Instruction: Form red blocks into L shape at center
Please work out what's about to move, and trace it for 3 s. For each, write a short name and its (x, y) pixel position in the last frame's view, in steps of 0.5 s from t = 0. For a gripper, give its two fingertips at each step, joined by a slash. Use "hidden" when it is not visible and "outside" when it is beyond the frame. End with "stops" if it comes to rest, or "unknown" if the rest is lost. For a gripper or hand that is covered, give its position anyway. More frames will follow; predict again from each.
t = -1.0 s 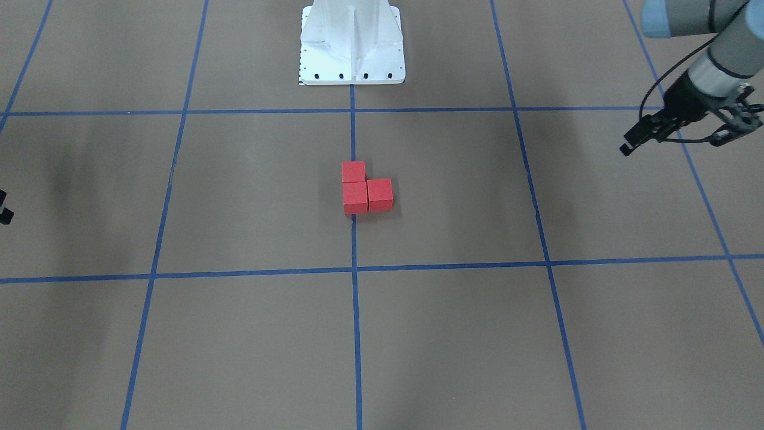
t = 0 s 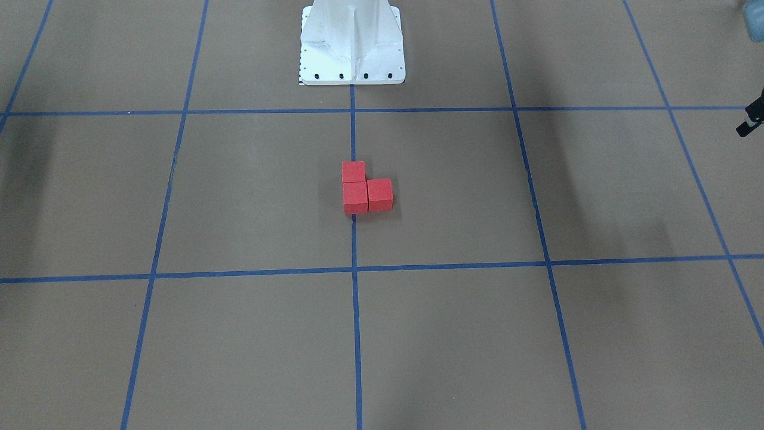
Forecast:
robot's left gripper: outside/(741, 134) outside/(746, 137) outside/(748, 140) outside/(747, 139) outside/(745, 140) outside/(755, 146) outside

